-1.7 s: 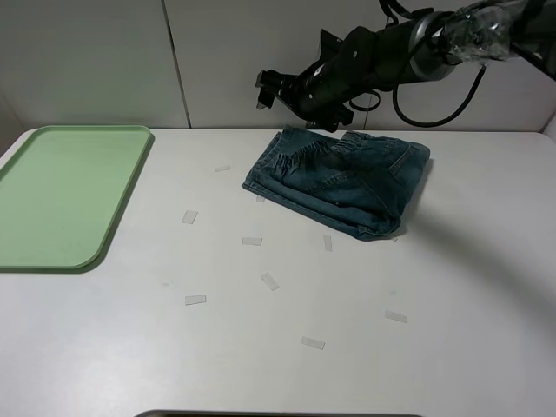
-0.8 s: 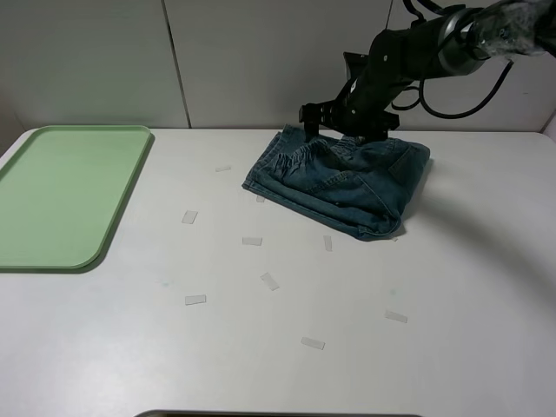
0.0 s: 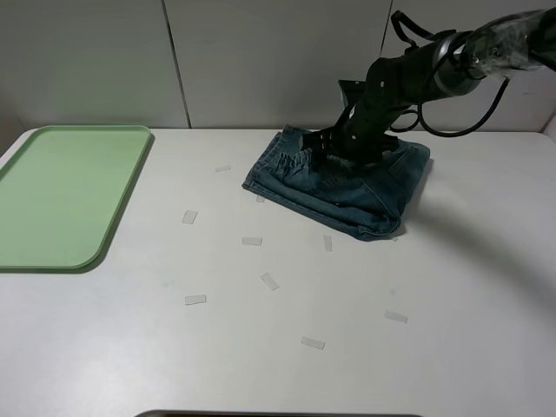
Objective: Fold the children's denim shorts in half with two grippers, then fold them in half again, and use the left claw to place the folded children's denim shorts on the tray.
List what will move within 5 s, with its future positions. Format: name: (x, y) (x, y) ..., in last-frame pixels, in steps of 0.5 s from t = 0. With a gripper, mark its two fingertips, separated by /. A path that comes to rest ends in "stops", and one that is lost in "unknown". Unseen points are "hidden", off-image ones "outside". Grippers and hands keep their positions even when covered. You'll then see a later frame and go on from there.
blue denim shorts: (341, 180) (341, 179) (340, 175) (338, 168) (344, 164) (354, 160) (354, 156) (339, 162) (334, 171) (322, 179) (318, 181)
right gripper: (318, 168)/(358, 169) (327, 152)/(345, 153) (331, 131)/(337, 134) (339, 109)/(345, 112) (387, 98)/(394, 100) (429, 89)/(435, 90) (414, 79)/(420, 80) (351, 93)/(357, 95) (317, 121)/(323, 123) (284, 144)/(290, 146) (265, 166)/(272, 168)

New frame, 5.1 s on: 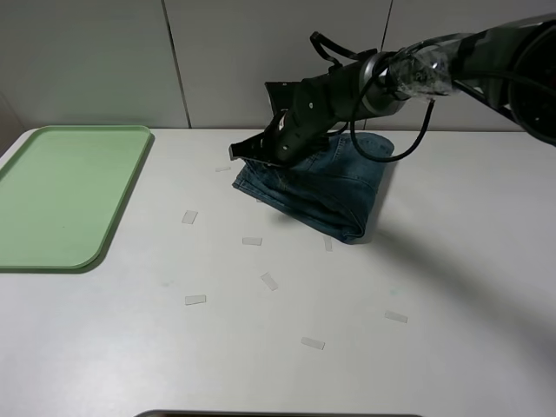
right gripper: (262, 169)/(270, 172) (280, 150)/(291, 156) (298, 132)/(311, 141) (313, 116)/(328, 129) outside outside outside outside outside outside outside

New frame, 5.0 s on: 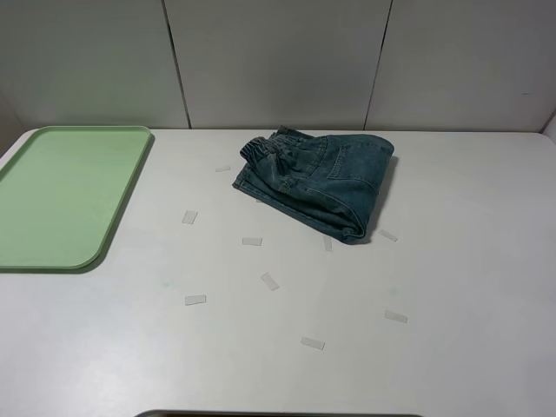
left gripper: outside outside outside outside (112, 139)/(56, 154) (157, 139)/(110, 156) (180, 128)/(142, 148) (212, 122)/(181, 142) (252, 134)/(227, 155) (269, 144)/(245, 163) (276, 151)/(256, 167)

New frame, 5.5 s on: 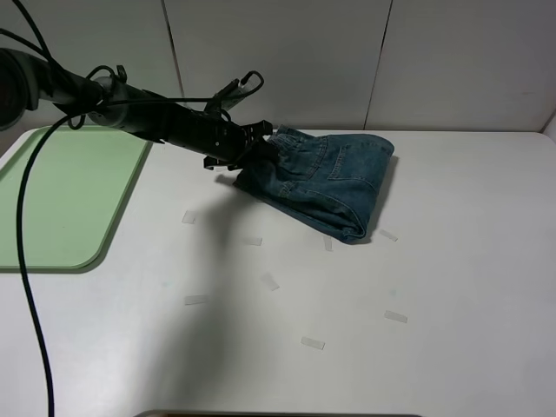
left gripper: (279, 155)/(262, 167) (279, 157)/(264, 167) (277, 157)/(263, 168) (282, 162)/(266, 172) (282, 162)/(264, 173) (270, 155)/(248, 165) (265, 156)/(246, 169) (266, 158)/(249, 173) (279, 160)/(261, 174) (283, 163)/(269, 175) (270, 166)/(264, 173)

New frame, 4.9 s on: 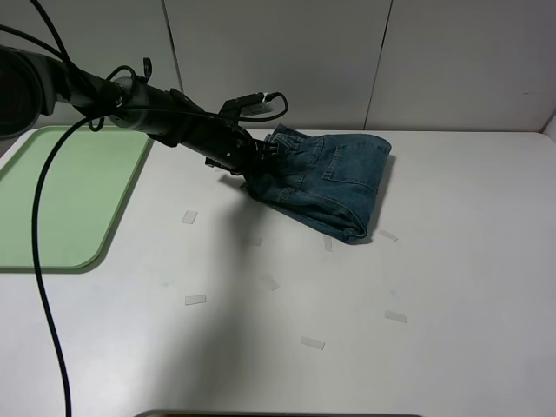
blue denim shorts: (319, 181) (295, 183) (241, 180) (178, 181) (117, 182) (82, 177) (66, 180) (63, 183) stops
left gripper: (276, 165)/(270, 173) (252, 168)/(247, 173) (212, 165)/(206, 169) (155, 165)/(148, 168) (92, 163)/(85, 167) (59, 158)/(52, 162) (47, 159)/(39, 163) (47, 161)/(20, 169) (47, 144)/(3, 154) (26, 58)/(0, 63) outside

